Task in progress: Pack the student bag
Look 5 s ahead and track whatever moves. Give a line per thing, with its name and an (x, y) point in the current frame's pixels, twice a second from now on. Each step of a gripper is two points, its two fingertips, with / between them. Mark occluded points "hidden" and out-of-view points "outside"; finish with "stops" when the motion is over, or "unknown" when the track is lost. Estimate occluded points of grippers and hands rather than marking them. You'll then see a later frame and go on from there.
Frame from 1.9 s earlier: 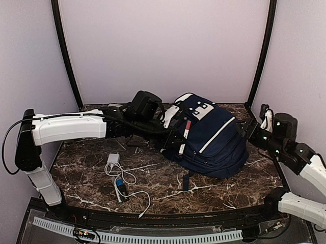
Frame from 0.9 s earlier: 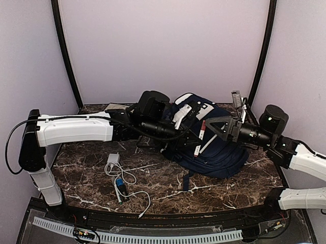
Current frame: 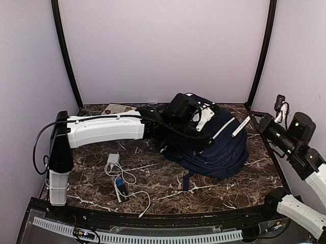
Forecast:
white marker with red cap: (242, 126) (244, 133) (242, 136) (240, 136) (220, 126) hidden hidden (209, 128) hidden hidden hidden
robot's left gripper: (204, 133)/(214, 145) (207, 139)/(215, 158) (206, 134)/(214, 151) (206, 128)/(209, 133) (205, 123)/(206, 124) (201, 117)/(202, 118) (194, 115)/(196, 116) (193, 125)/(200, 132) (135, 114)/(156, 123) (97, 153)/(117, 156) (105, 159)/(122, 161)
robot's right gripper: (249, 113)/(250, 114) (251, 122)/(252, 123) (248, 125)/(249, 126) (247, 124)/(248, 125) (228, 120)/(229, 121) (212, 110)/(217, 117) (219, 108)/(232, 112) (225, 119)/(236, 119) (225, 126)/(235, 127) (224, 129)/(234, 129) (224, 129)/(235, 130)

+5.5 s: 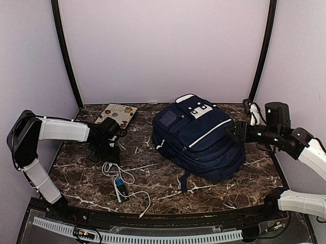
white charger with cable: (119, 172) (136, 156) (170, 150) (173, 150) (175, 150) (177, 148) (180, 143) (184, 140) (194, 132) (219, 127) (231, 142)
robot's left gripper: (108, 159)/(118, 161) (133, 118)/(144, 121) (173, 127)/(181, 139) (176, 130)/(184, 142) (177, 130)/(184, 141) (164, 134)/(176, 156) (140, 166)/(148, 176) (154, 160)/(159, 168) (170, 152)/(170, 153) (213, 111)/(214, 112) (227, 130)/(228, 131)
robot's right gripper: (225, 129)/(235, 129) (222, 123)/(230, 123) (201, 120)/(205, 124) (183, 132)/(188, 136) (178, 134)/(180, 135) (184, 131)/(186, 133) (189, 129)/(191, 130) (192, 128)/(194, 130) (203, 118)/(204, 119) (229, 109)/(231, 109) (237, 134)/(241, 135)

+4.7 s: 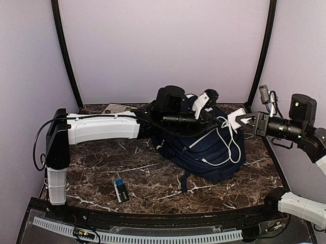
navy blue backpack: (200, 138) (200, 138) (200, 138) (200, 138) (200, 138) (199, 136) (196, 133) (196, 132) (196, 132) (195, 132) (192, 129)
white charger with cable: (231, 132) (231, 150) (230, 150) (229, 149) (225, 147) (217, 136) (207, 122) (207, 121) (208, 121) (207, 121) (202, 119)
robot's left gripper: (220, 123)/(221, 124) (224, 133)/(227, 137) (206, 133)/(213, 151) (202, 138)/(207, 161) (208, 137)/(208, 138) (205, 123)/(206, 124) (193, 113)/(194, 114) (190, 113)/(192, 114) (191, 116)/(193, 117) stops
robot's right gripper: (236, 119)/(238, 119) (235, 141)/(239, 143) (232, 142)/(235, 144) (230, 139)/(232, 142) (227, 138)/(229, 141) (215, 120)/(216, 124) (202, 109)/(206, 112) (212, 107)/(224, 109) (216, 132)/(225, 132) (205, 129)/(205, 129) (190, 114)/(190, 114)

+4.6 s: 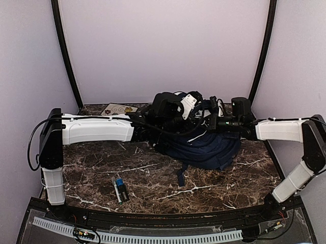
navy blue backpack: (195, 131) (190, 128) stops
white charger with cable: (206, 120) (201, 119) (201, 120) (200, 120) (199, 121) (199, 121) (201, 117) stops
robot's right gripper: (197, 123)/(197, 123) (189, 115)/(189, 115) (200, 120)/(201, 121) (200, 129)/(209, 134) (196, 124)/(200, 127) (192, 121)/(192, 122) (195, 110)/(203, 116) (206, 113)/(223, 116) (204, 130)/(209, 131) (198, 130)/(199, 130) (200, 127)/(200, 127)

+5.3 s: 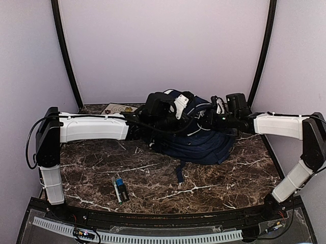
white charger with cable: (201, 116) (202, 119) (203, 124) (203, 126) (203, 126) (203, 126) (203, 126) (203, 126) hidden (203, 126) (203, 125)
white pen with green end: (117, 190) (117, 190) (117, 190) (117, 190) (117, 190) (114, 190) (113, 185) (125, 158) (151, 142) (184, 126) (213, 121)
robot's left gripper: (189, 118)/(190, 119) (187, 121)/(188, 122) (150, 129)/(169, 137) (107, 182)/(112, 182) (112, 190)/(118, 190) (115, 192)/(120, 192) (110, 188)/(112, 188) (130, 157)/(132, 157) (162, 141)/(164, 143) (161, 137)/(175, 147) (186, 123)/(201, 136)
robot's right gripper: (198, 121)/(199, 122) (205, 114)/(209, 115) (203, 135)/(208, 135) (190, 152)/(197, 151) (198, 157)/(204, 156) (202, 156)/(208, 156) (201, 156)/(208, 156) (186, 146)/(190, 144) (157, 131)/(162, 127) (172, 124)/(173, 124) (232, 112)/(233, 113)

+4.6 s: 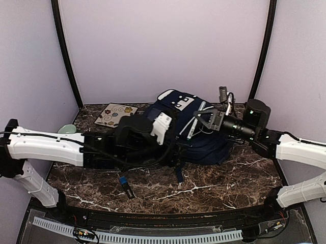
white pen with green end: (196, 120) (220, 121) (207, 118) hidden (201, 122) (205, 123) stops
robot's left gripper: (170, 135)/(187, 147) (182, 119)/(196, 131) (190, 122)/(191, 123) (189, 119)/(190, 120) (189, 120)/(190, 121) (185, 118)/(196, 127) (136, 139)/(152, 147) (112, 171)/(124, 174) (106, 169)/(117, 170) (99, 164)/(112, 165) (102, 168)/(114, 169)
robot's right gripper: (195, 113)/(196, 114) (229, 114)/(230, 115) (202, 113)/(203, 114) (194, 109)/(201, 116) (201, 111)/(219, 114) (214, 105)/(233, 102) (193, 120)/(201, 117) (123, 178)/(138, 168) (121, 192)/(133, 181) (118, 193)/(129, 184) (122, 198)/(132, 190)

